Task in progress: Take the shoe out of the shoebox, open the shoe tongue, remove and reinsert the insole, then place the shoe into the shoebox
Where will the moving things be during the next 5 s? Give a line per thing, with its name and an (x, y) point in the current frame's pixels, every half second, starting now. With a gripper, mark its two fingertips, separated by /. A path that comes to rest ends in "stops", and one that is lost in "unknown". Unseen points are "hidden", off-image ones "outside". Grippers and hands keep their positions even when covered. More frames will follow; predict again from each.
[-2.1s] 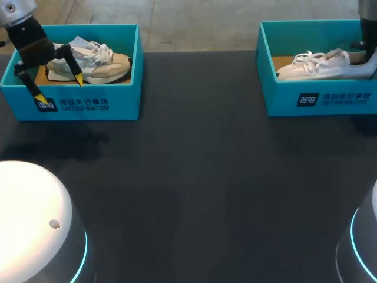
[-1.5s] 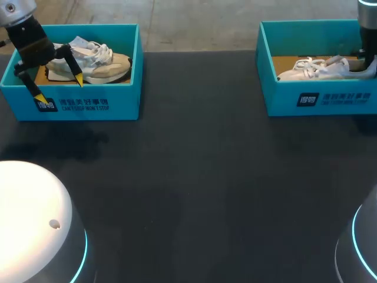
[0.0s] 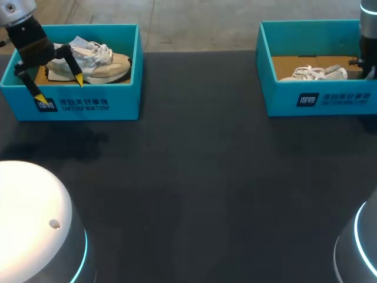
robot's left gripper: (79, 86)/(49, 102) (79, 86)/(49, 102) (79, 86)/(49, 102) (79, 86)/(49, 102) (79, 86)/(49, 102) (79, 86)/(49, 102) (79, 86)/(49, 102) (79, 86)/(49, 102) (57, 64)/(26, 74) (38, 39)/(9, 44) (41, 35)/(13, 37)
robot's right gripper: (369, 86)/(372, 86) (367, 86)/(372, 85) (361, 83)/(374, 82) (357, 73)/outside (359, 55)/outside (348, 51)/outside (339, 49)/(373, 51) stops

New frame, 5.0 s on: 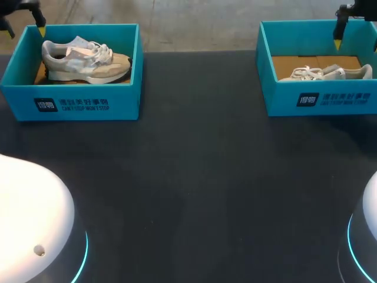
beige and grey sneaker: (85, 62) (85, 62) (85, 62) (85, 62) (85, 62) (85, 62) (85, 62) (84, 61) (86, 62) (81, 53) (76, 42)
robot's left gripper: (41, 35)/(13, 37) (45, 30)/(18, 31) (49, 31)/(22, 30) (55, 42)/(29, 41) (58, 52)/(32, 50) (58, 59)/(36, 57) (60, 61)/(38, 60) (58, 64)/(41, 63) (50, 64)/(45, 64) (48, 60)/(44, 60) (40, 48)/(35, 48)

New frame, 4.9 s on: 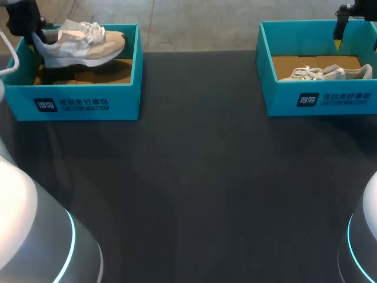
beige and grey sneaker: (78, 45) (71, 28) (65, 15) (71, 23) (82, 48) (103, 84) (126, 122) (148, 153) (168, 174) (181, 182) (189, 183)
robot's left gripper: (42, 51)/(37, 51) (33, 35)/(28, 35) (22, 20)/(17, 20) (24, 25)/(18, 25) (31, 49)/(24, 48) (37, 85)/(30, 84) (60, 126)/(52, 125) (89, 148)/(82, 147) (110, 172)/(103, 171) (120, 174)/(113, 173) (129, 179)/(122, 178)

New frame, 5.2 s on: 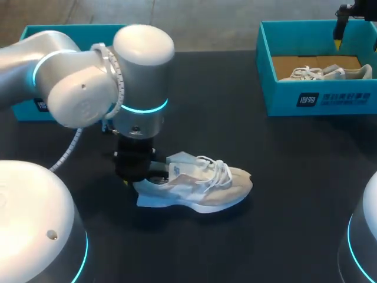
beige and grey sneaker: (192, 184) (204, 186) (210, 189) stops
robot's left gripper: (134, 182)/(127, 181) (149, 183)/(142, 182) (155, 186)/(149, 185) (156, 189)/(150, 188) (158, 189)/(150, 188) (169, 188)/(138, 184) (163, 181)/(128, 182) (146, 164)/(111, 177) (142, 163)/(108, 180) (133, 152)/(103, 174) (116, 150)/(95, 178)

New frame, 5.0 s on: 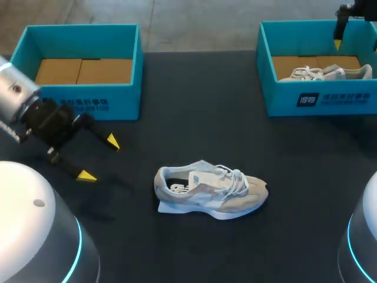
robot's left gripper: (116, 150)/(95, 178) (121, 156)/(113, 183) (125, 162)/(123, 190) (124, 164)/(122, 192) (126, 168)/(124, 196) (137, 168)/(134, 195) (134, 171)/(129, 197) (142, 172)/(137, 198) (154, 173)/(150, 198) (160, 175)/(157, 201) (166, 178)/(163, 203)
robot's right gripper: (339, 49)/(373, 50) (338, 51)/(371, 55) (332, 61)/(366, 67) stops

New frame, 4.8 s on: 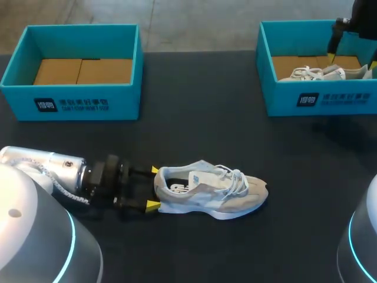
robot's left gripper: (163, 177)/(160, 203) (168, 178)/(166, 203) (174, 178)/(173, 204) (178, 178)/(176, 203) stops
robot's right gripper: (332, 63)/(366, 68) (332, 63)/(366, 68) (332, 63)/(366, 68) (332, 63)/(366, 68) (332, 63)/(366, 68) (332, 63)/(366, 68) (318, 58)/(353, 64) (290, 66)/(324, 75) (292, 68)/(326, 78) (248, 95)/(282, 102) (213, 129)/(247, 138)

